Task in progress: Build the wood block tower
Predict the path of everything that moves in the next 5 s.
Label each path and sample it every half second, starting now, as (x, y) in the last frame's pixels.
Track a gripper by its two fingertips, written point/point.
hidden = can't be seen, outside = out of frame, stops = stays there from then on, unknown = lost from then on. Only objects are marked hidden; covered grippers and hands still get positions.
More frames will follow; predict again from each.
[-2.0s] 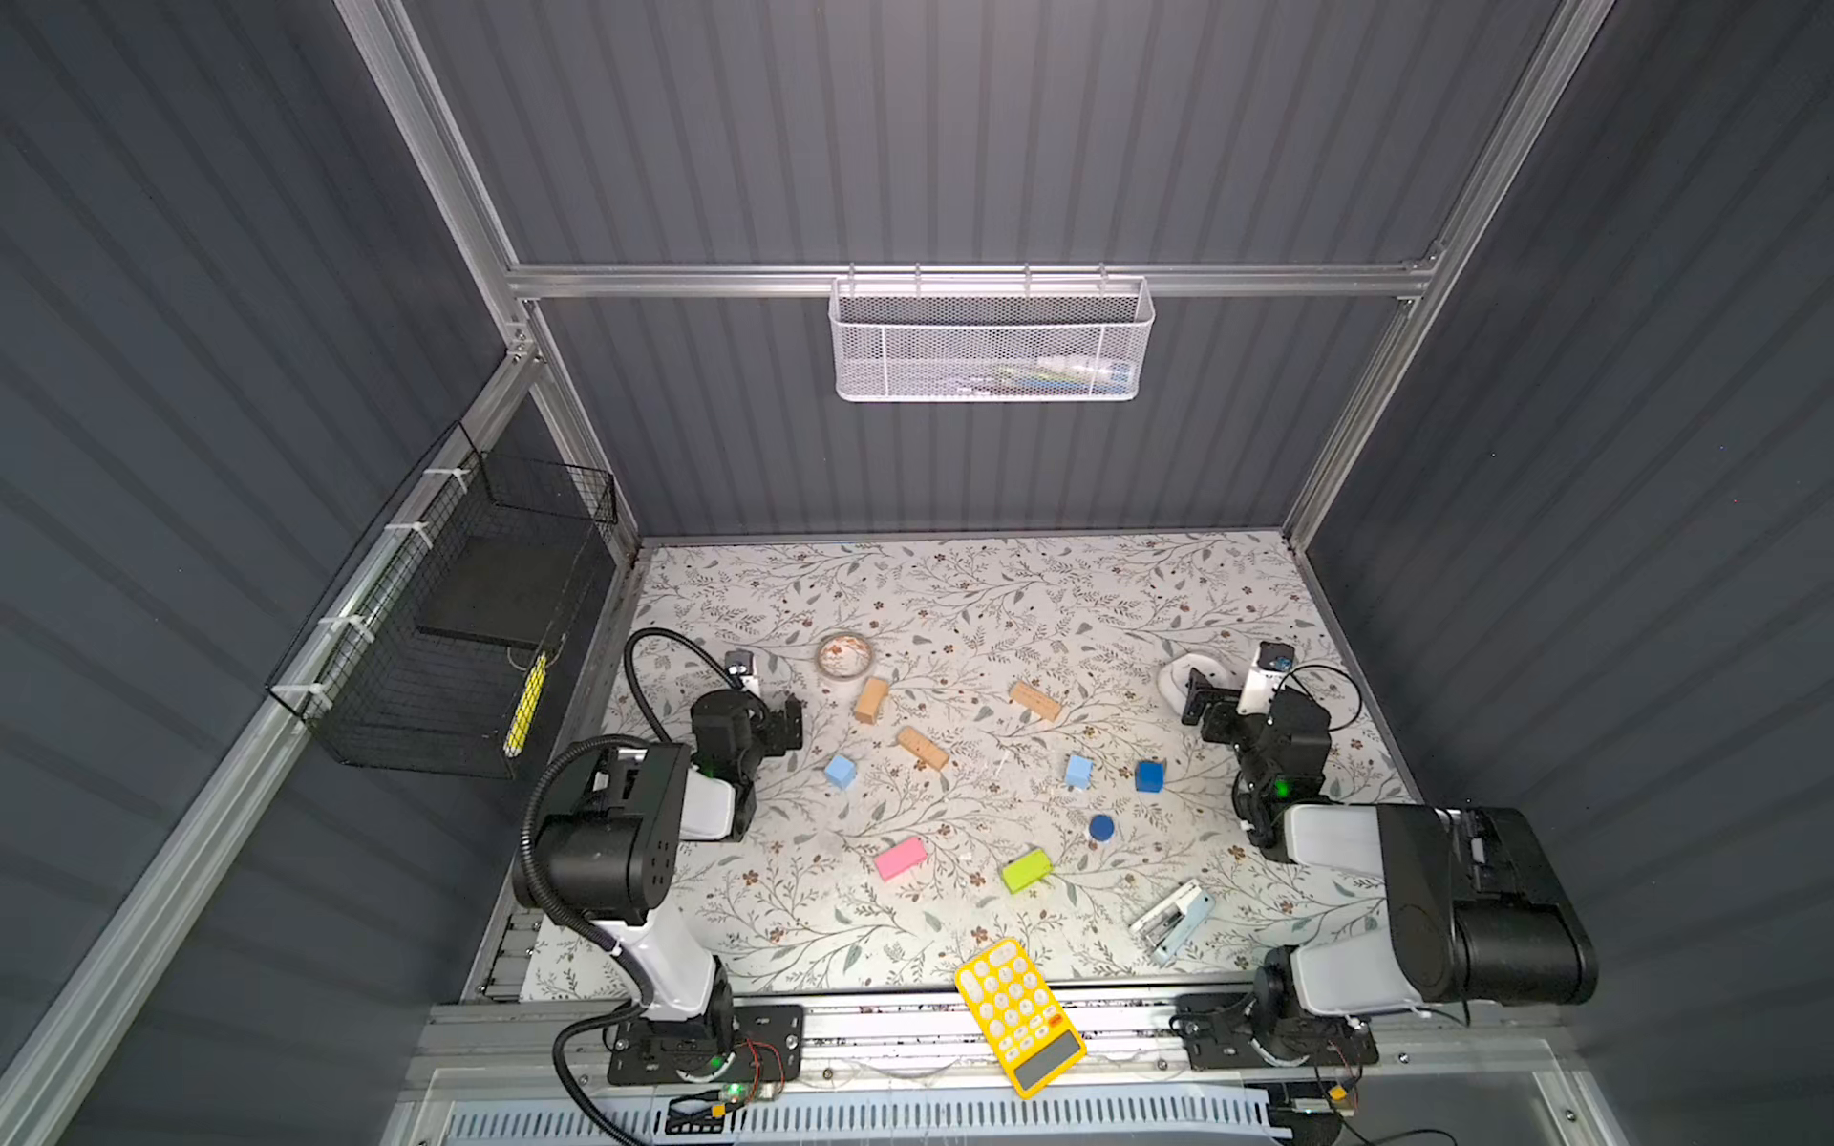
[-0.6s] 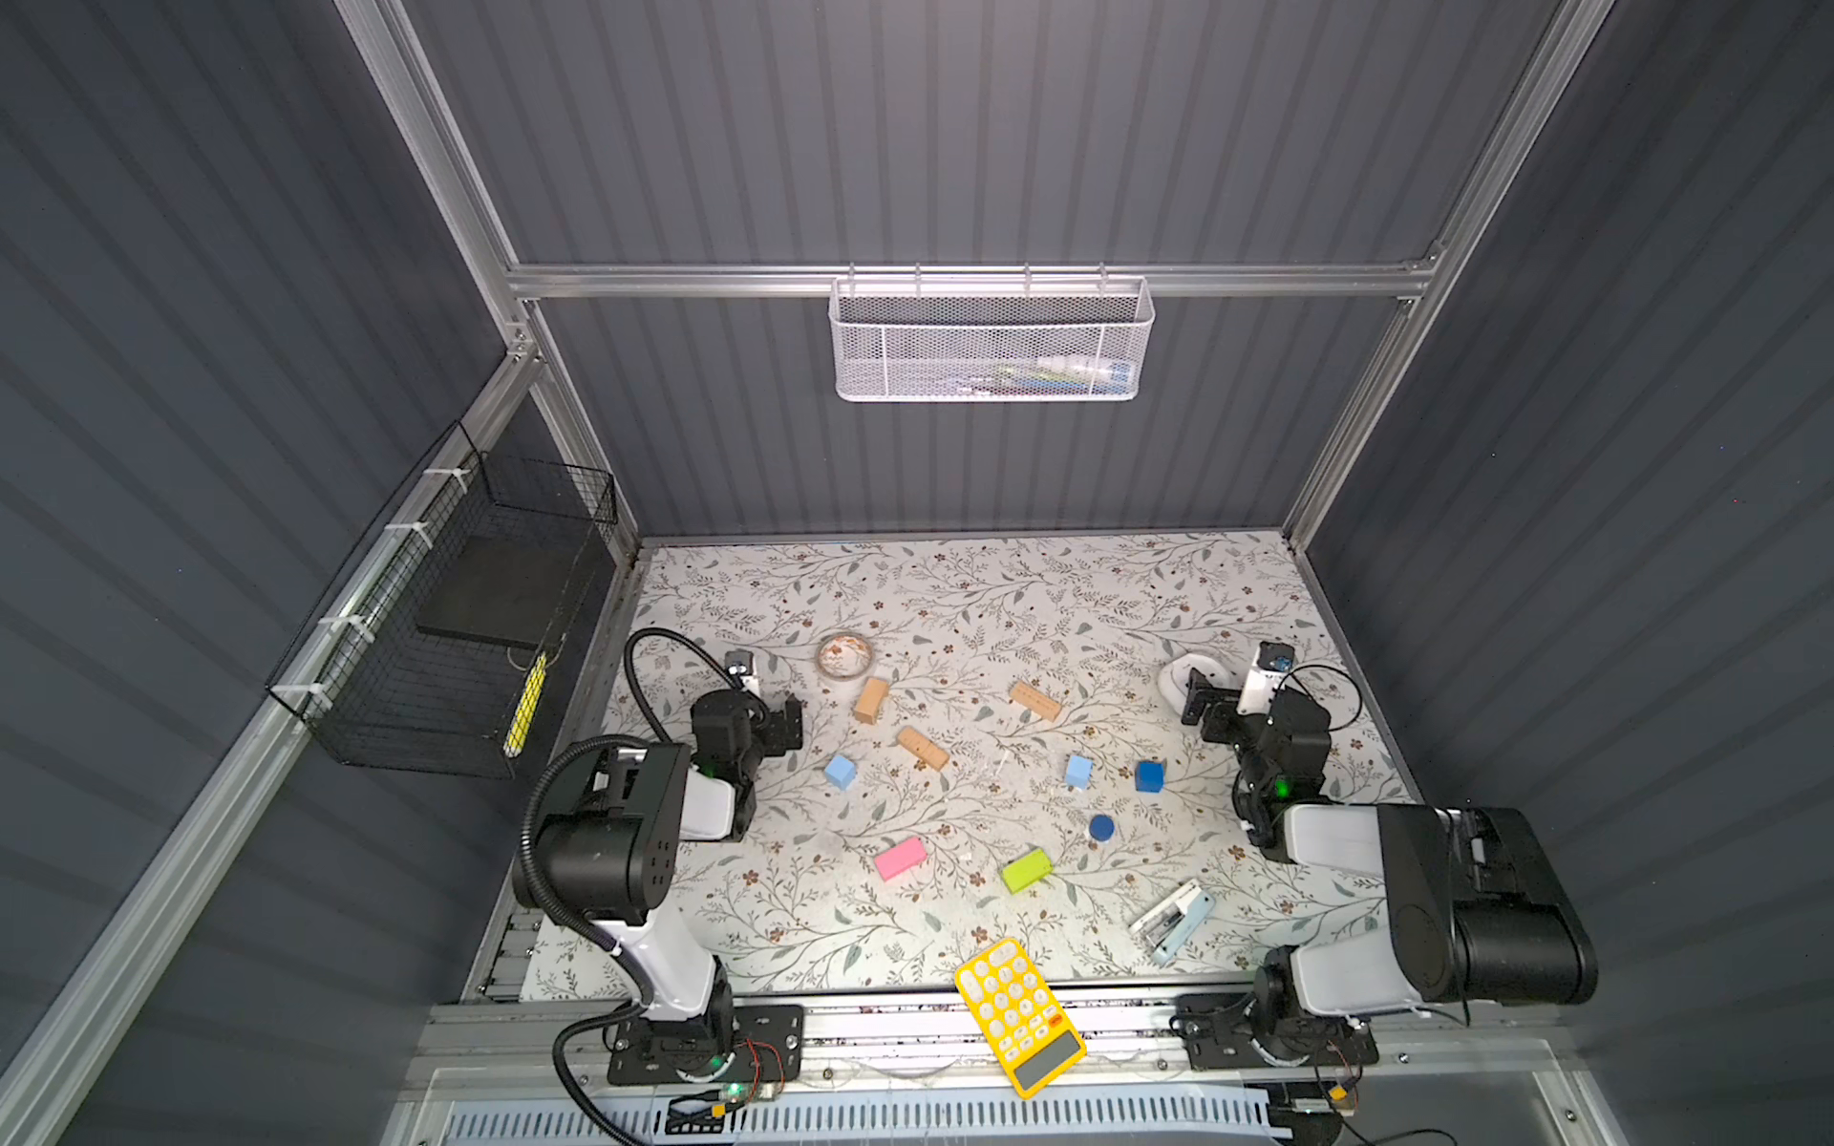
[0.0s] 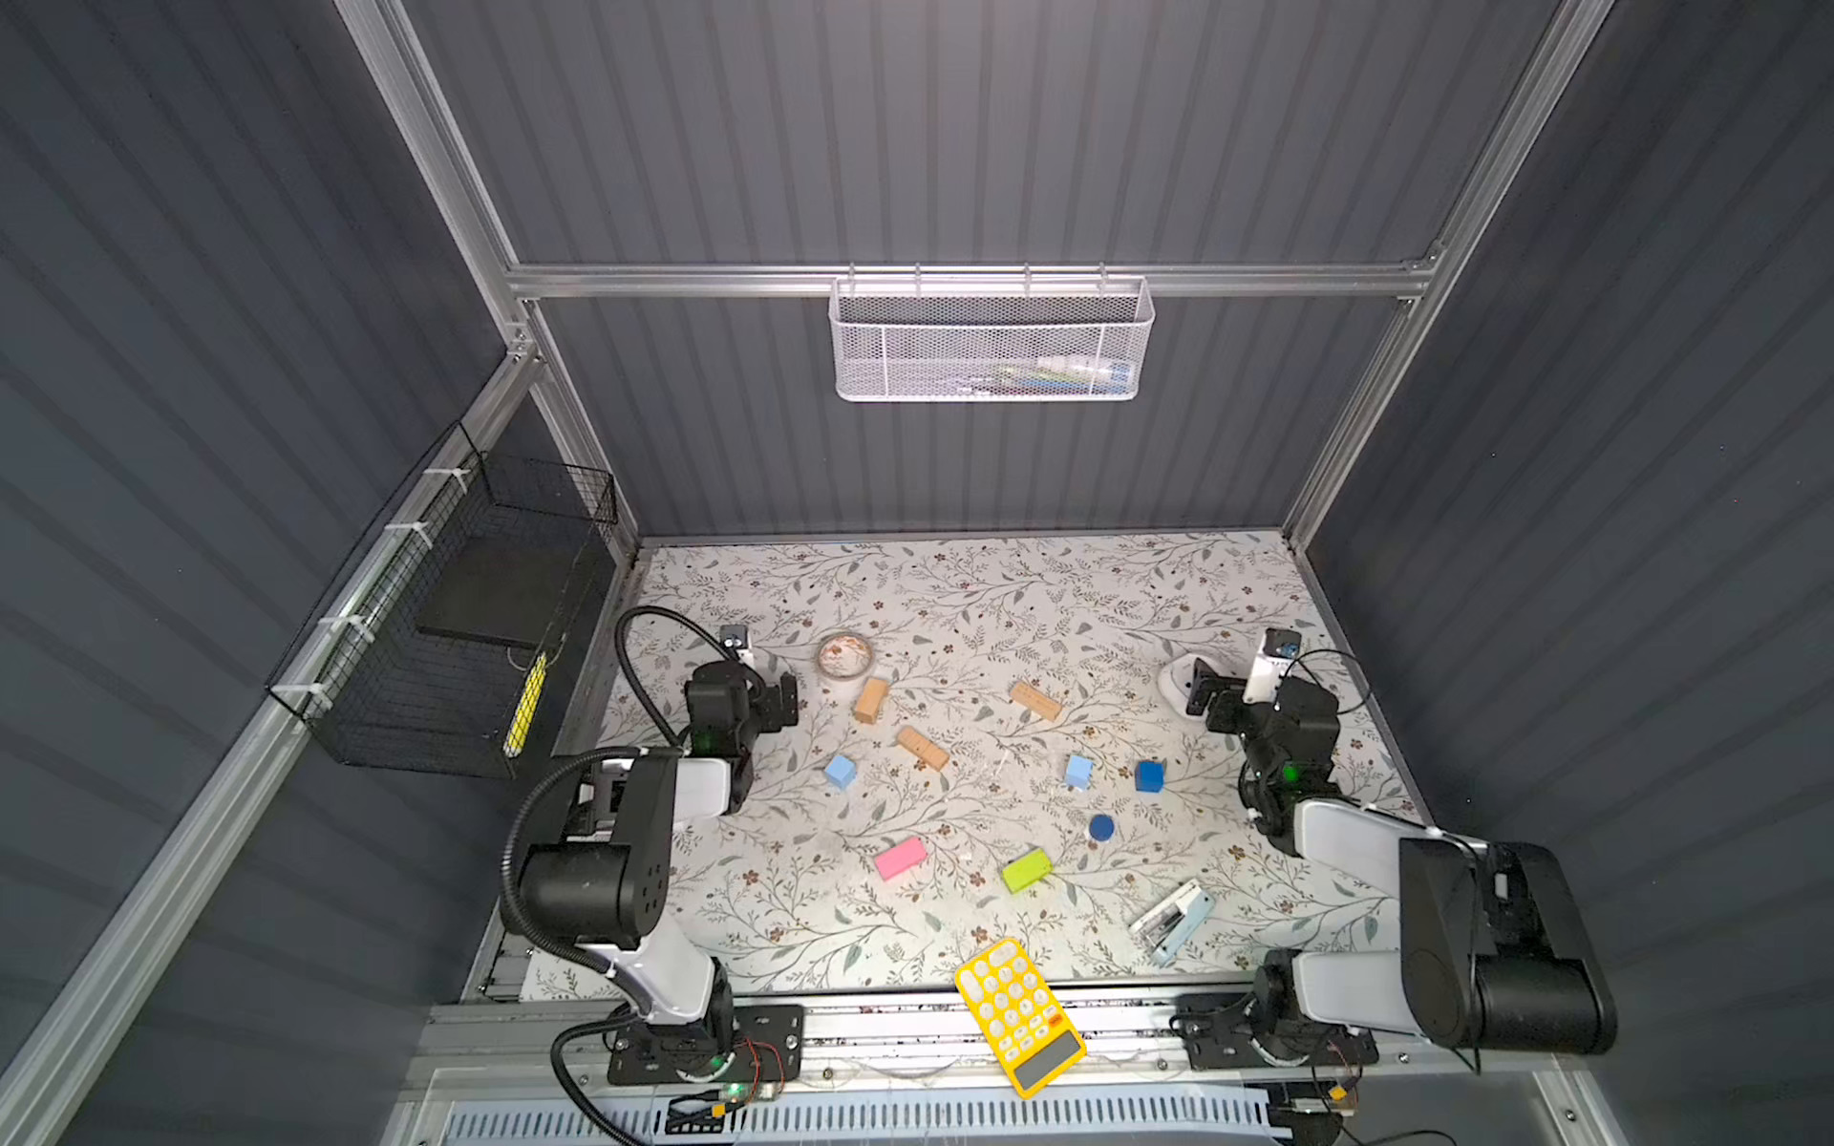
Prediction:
robot's left gripper: (717, 678)/(783, 676) (726, 632)/(790, 630) (814, 634)/(872, 630) (777, 651)/(842, 640) (751, 664)/(822, 651) (737, 666)/(814, 653) (732, 670)/(810, 660) (732, 675)/(809, 668) stops
robot's right gripper: (1196, 662)/(1268, 669) (1171, 631)/(1237, 635) (1017, 676)/(1070, 665) (923, 711)/(972, 699) (908, 717)/(968, 719) (896, 722)/(959, 742) (890, 726)/(954, 750) (888, 725)/(952, 746) (897, 736)/(957, 752) (912, 753)/(970, 761) (928, 767)/(984, 769)

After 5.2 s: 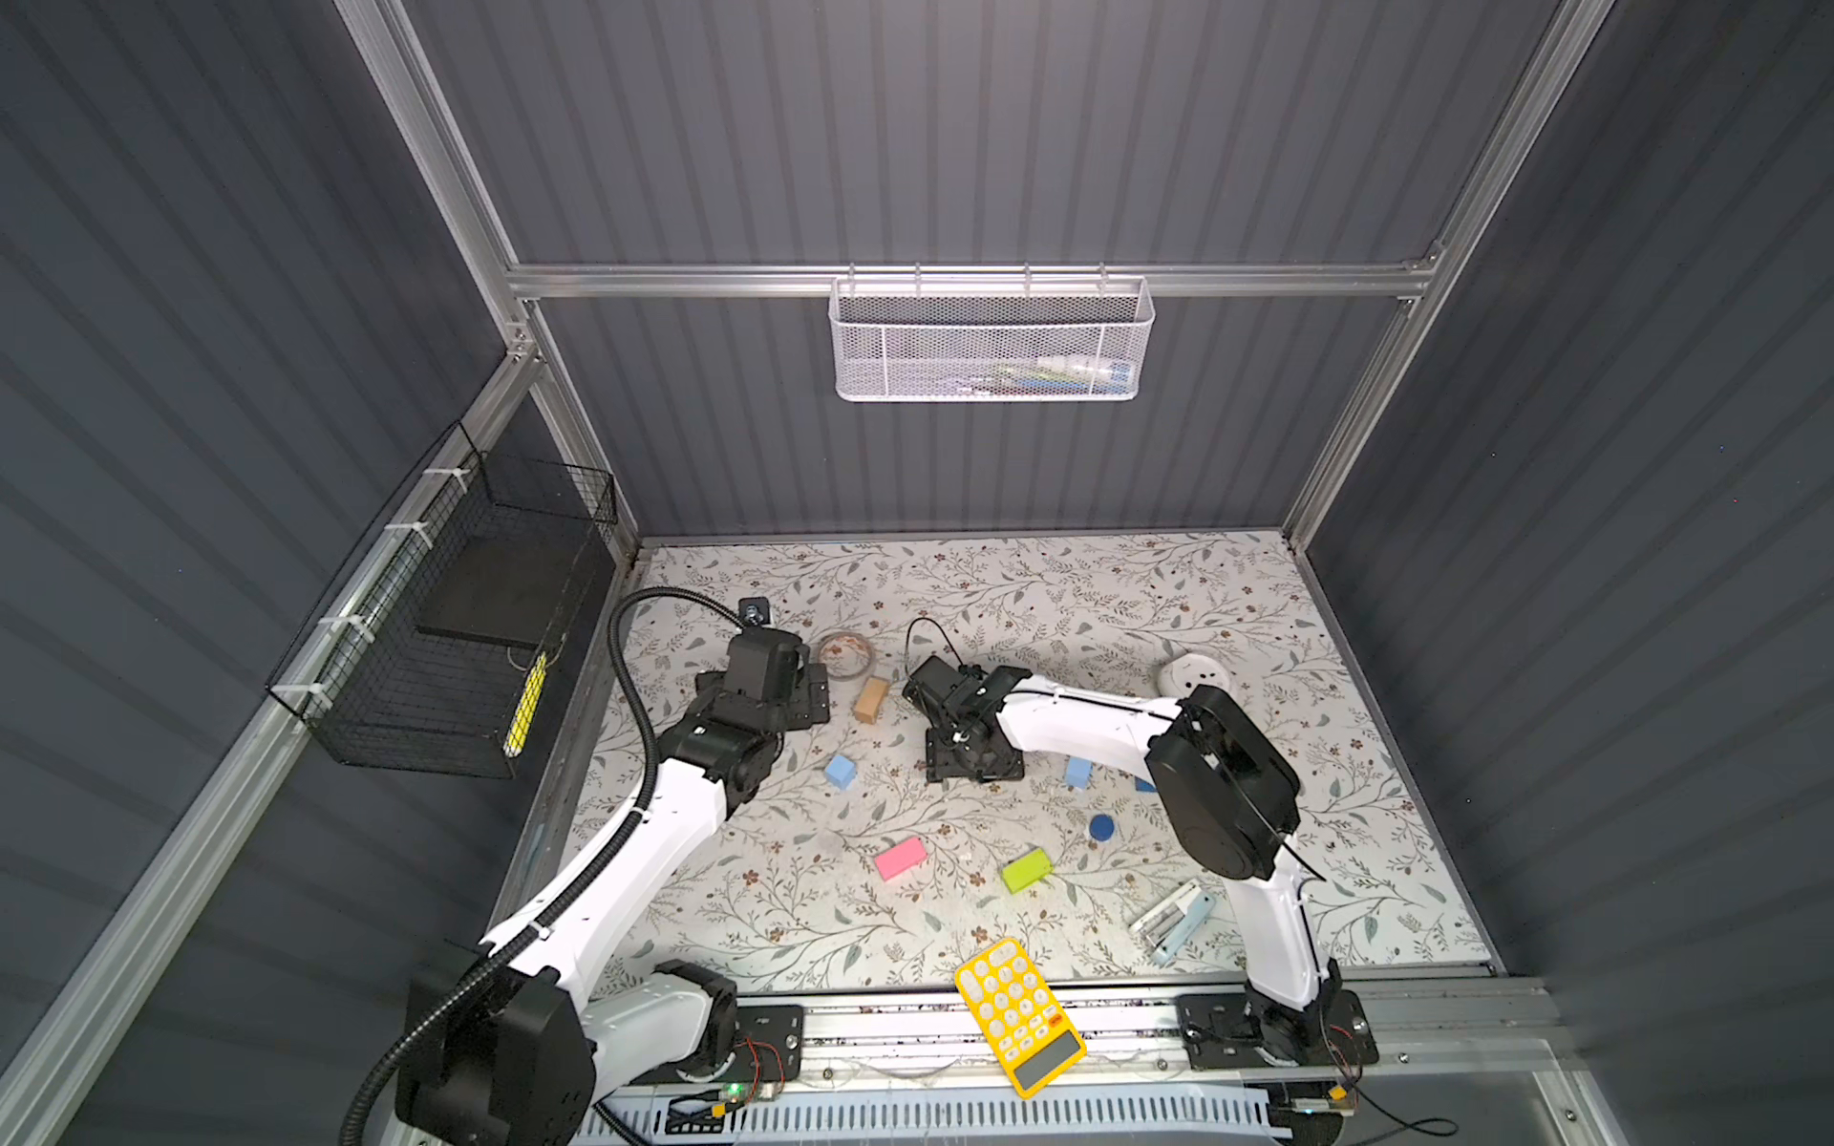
robot's right gripper: (941, 767)/(996, 766) (964, 736)/(1015, 727) (961, 725)/(1010, 709) (961, 734)/(1013, 719) (956, 731)/(1016, 716) (955, 715)/(1020, 704) (995, 690)/(1062, 706) (1002, 673)/(1063, 702) (1005, 683)/(1063, 714) stops

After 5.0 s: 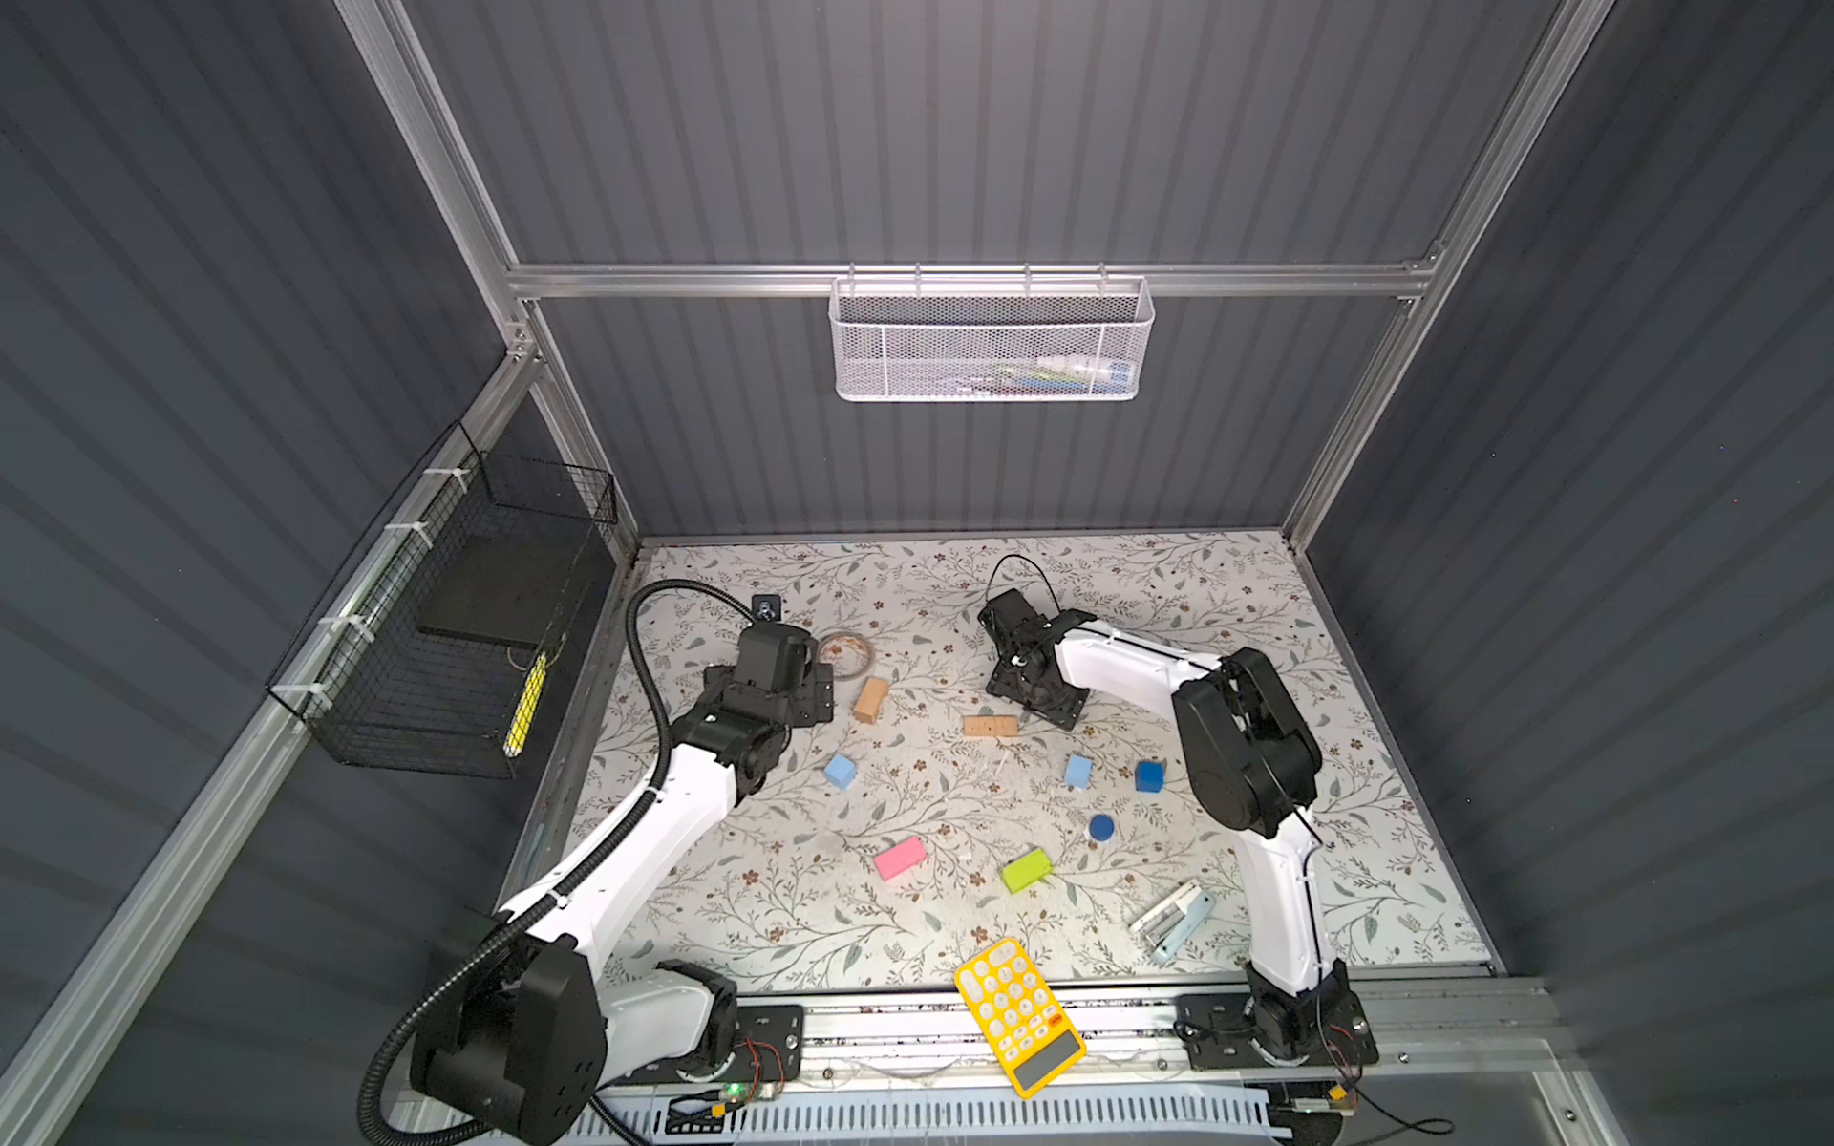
robot's right gripper: (1008, 689)/(1059, 713) (1016, 692)/(1064, 711) (989, 712)/(1044, 712) (970, 763)/(1025, 757) (960, 770)/(1014, 768) (962, 760)/(1015, 761) (967, 753)/(1019, 753) stops

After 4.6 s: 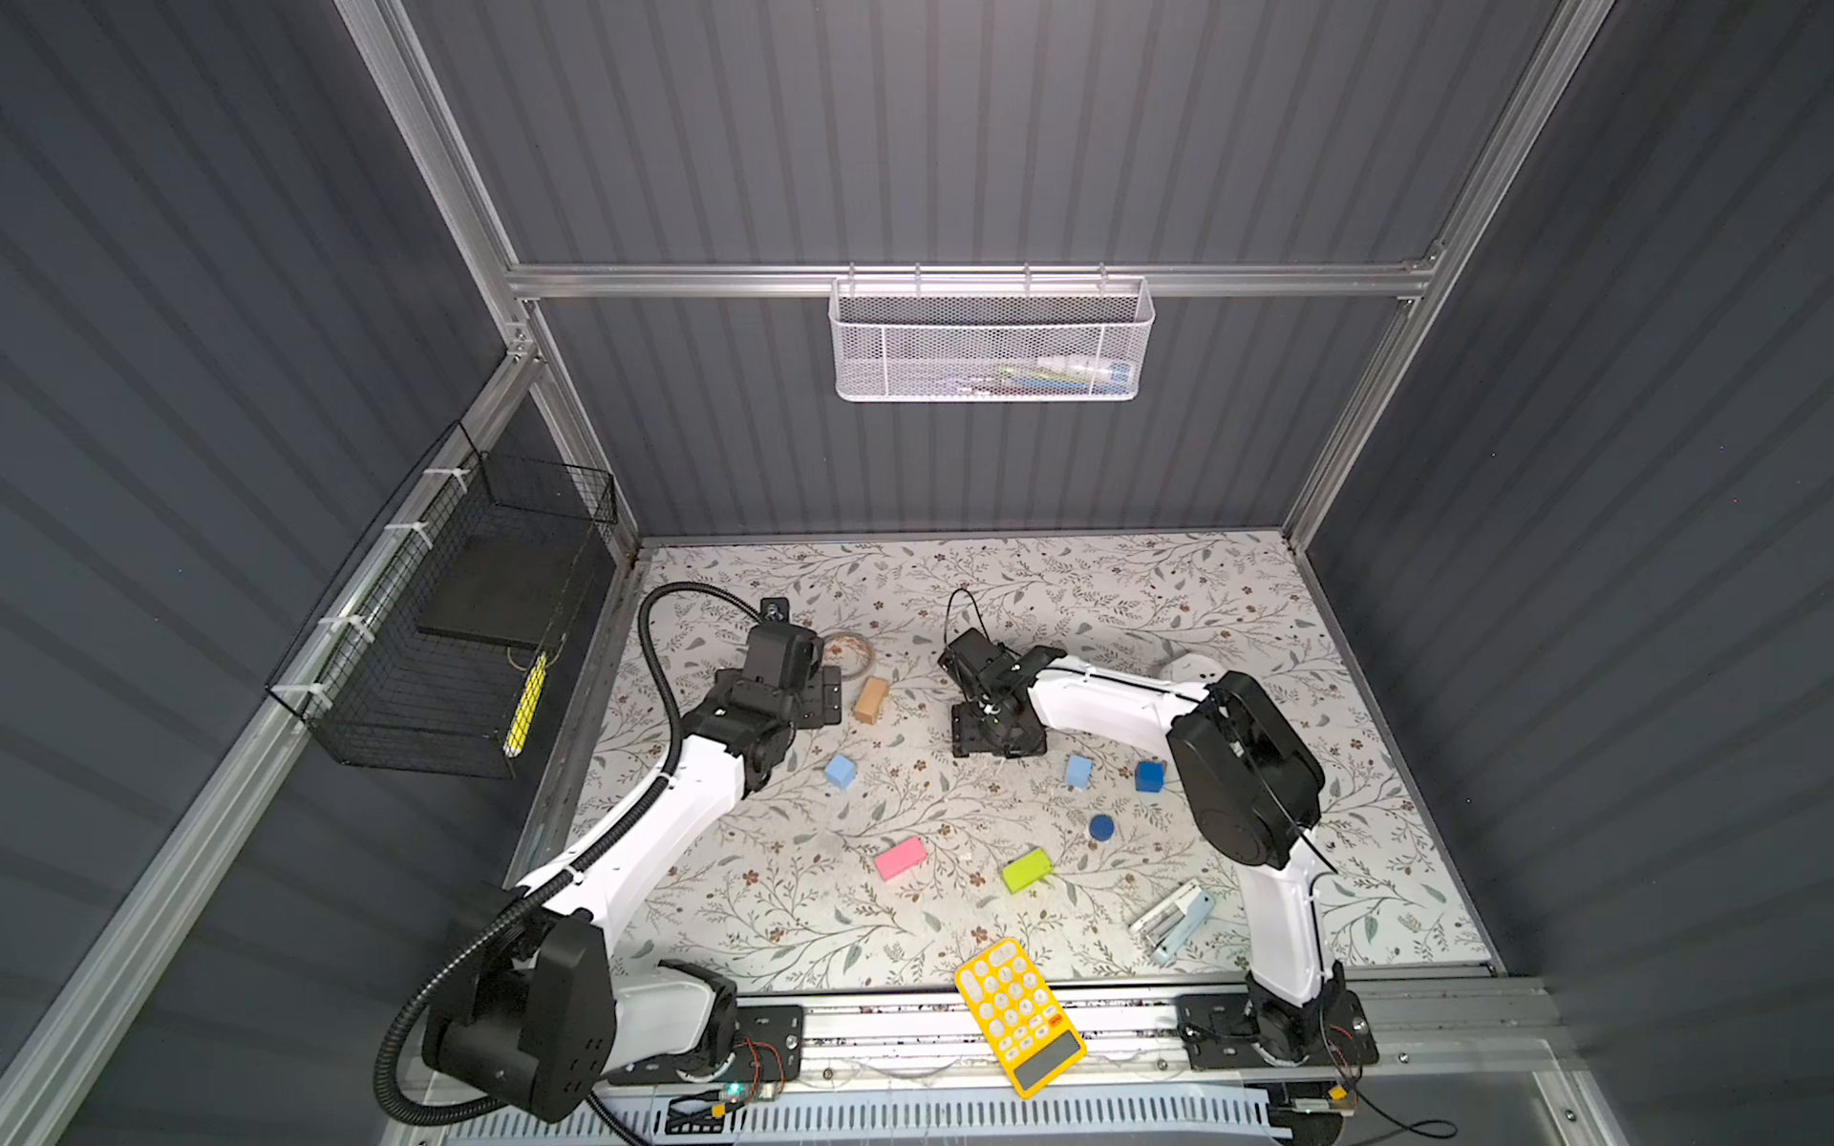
robot's left gripper: (750, 683)/(823, 682) (750, 683)/(823, 682) (750, 683)/(823, 682) (750, 683)/(823, 682) (822, 675)/(866, 673) (933, 679)/(942, 679) (940, 706)/(945, 706) (937, 716)/(939, 716) stops
robot's right gripper: (963, 744)/(1016, 742) (964, 745)/(1021, 743) (961, 745)/(1025, 742) (957, 736)/(1024, 734) (992, 728)/(1053, 732) (1039, 725)/(1041, 725) (1033, 737)/(1035, 738) stops

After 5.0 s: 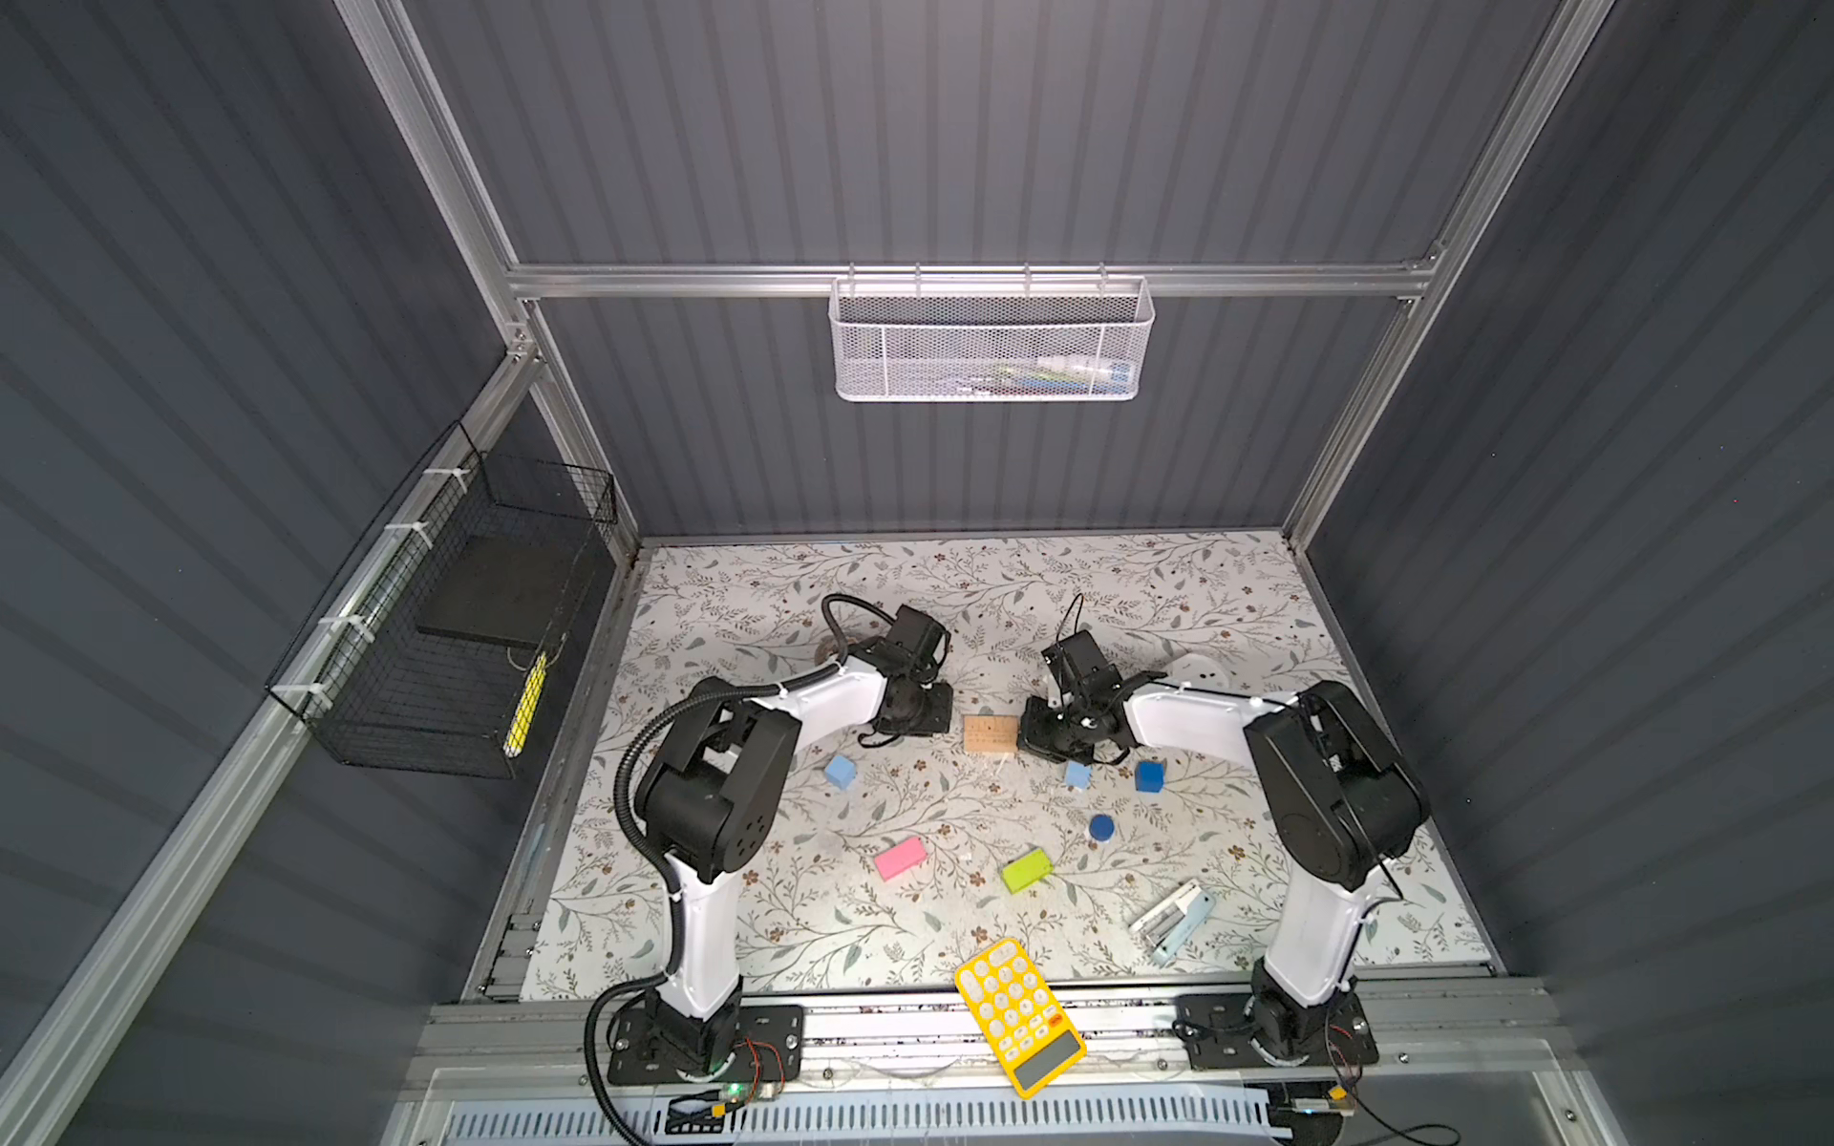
wood block: hidden hidden hidden hidden hidden hidden hidden (926, 688) (961, 689) (1021, 691) (1080, 693)
robot's left gripper: (935, 723)/(936, 723) (927, 692)/(929, 692) (858, 697)/(908, 705) (841, 700)/(888, 706) (853, 705)/(891, 710) (865, 711)/(888, 715) (871, 713)/(889, 716) (892, 698)/(909, 704) (963, 654)/(978, 665) (1041, 673)/(1051, 687) (1070, 699)/(1078, 714)
robot's right gripper: (1021, 745)/(1023, 746) (1034, 734)/(1036, 735) (1045, 722)/(1048, 723) (1057, 730)/(1063, 732) (1056, 728)/(1062, 730) (1056, 729)/(1063, 731) (1056, 729)/(1063, 731) (1067, 722)/(1074, 724) (1106, 703)/(1116, 707) (1143, 718)/(1156, 722) (1152, 725)/(1165, 730)

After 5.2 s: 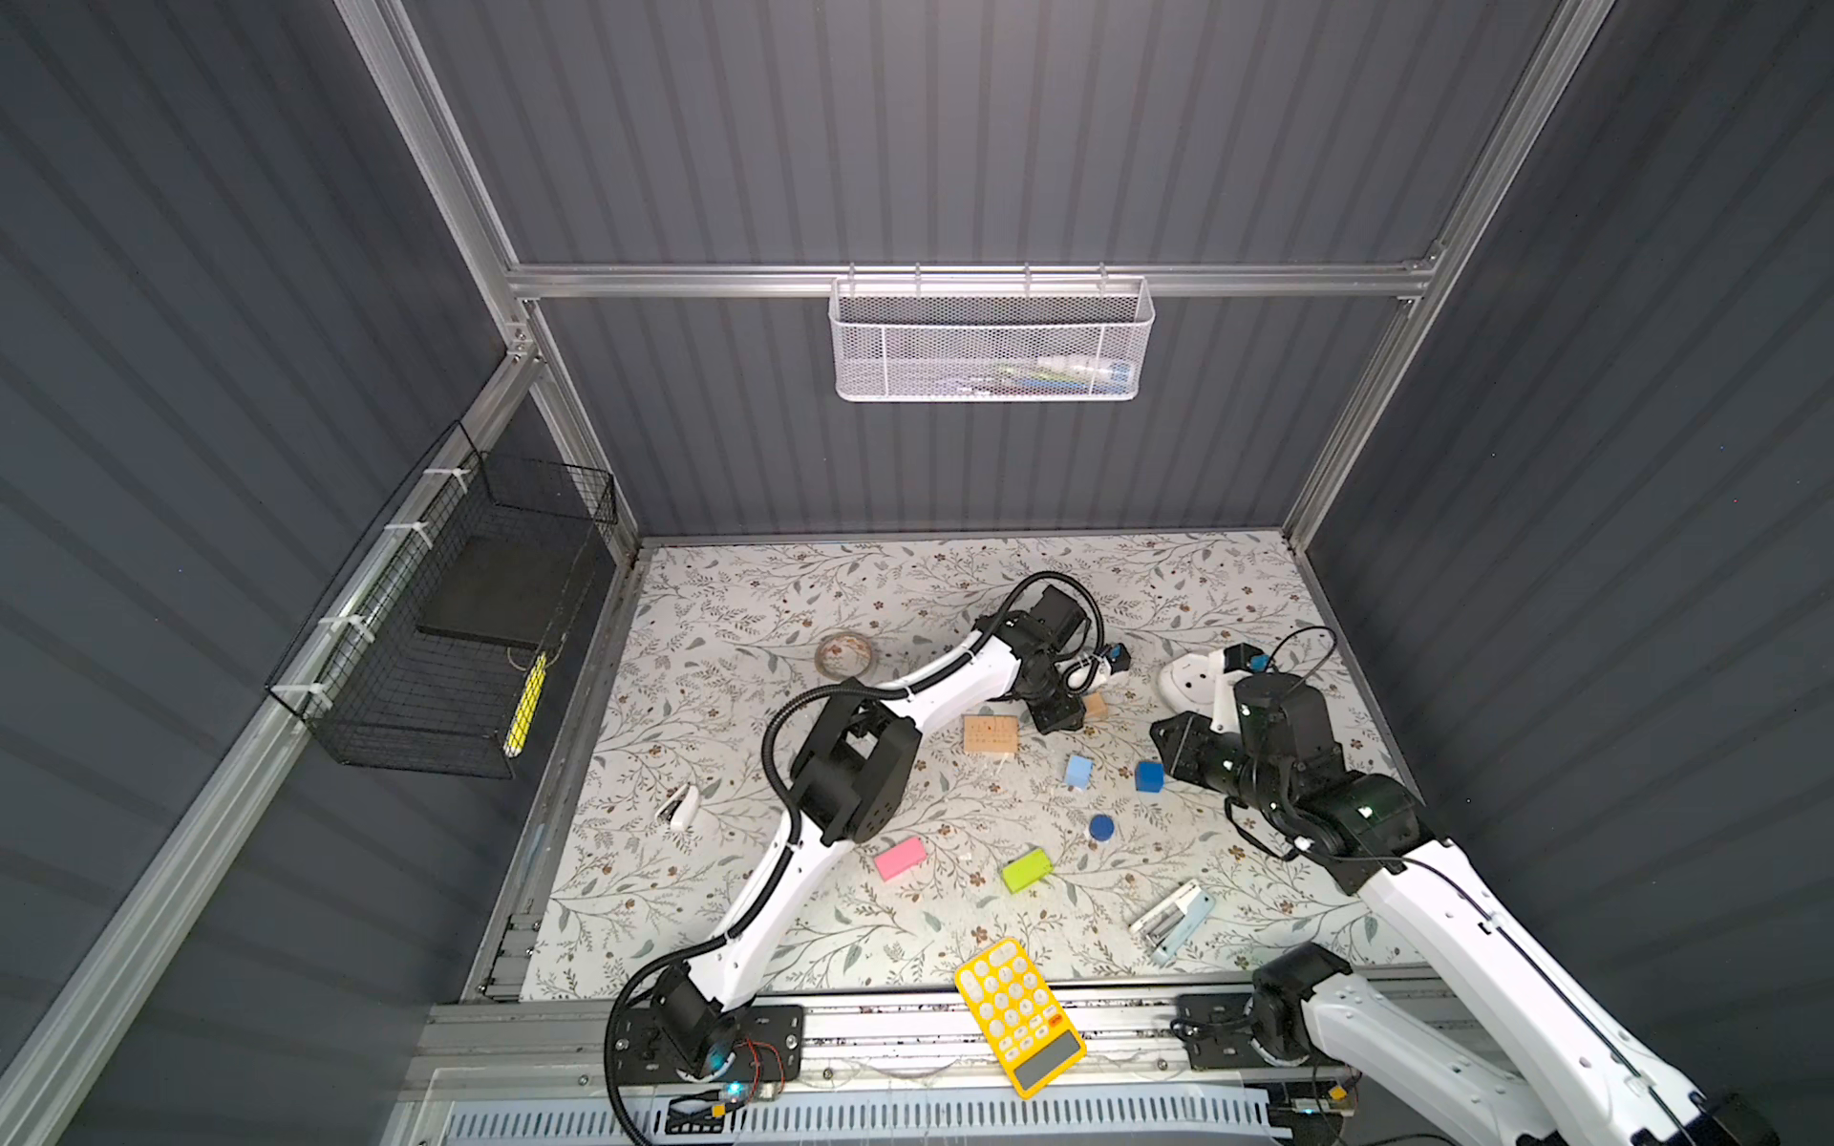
robot's left gripper: (1072, 710)/(1078, 726) (1072, 712)/(1078, 728) (1068, 704)/(1081, 738) (1070, 678)/(1091, 729) (1059, 624)/(1087, 680) (952, 607)/(999, 646) (887, 624)/(944, 637) (892, 632)/(946, 642) stops
robot's right gripper: (1152, 728)/(1165, 732) (1150, 729)/(1163, 733) (1149, 729)/(1164, 735) (1141, 726)/(1172, 738) (1125, 707)/(1190, 727) (1098, 689)/(1167, 700) (1063, 696)/(1123, 690) (1060, 713)/(1115, 702) (1061, 714)/(1112, 702) (1057, 721)/(1104, 710) (1060, 718)/(1098, 709)

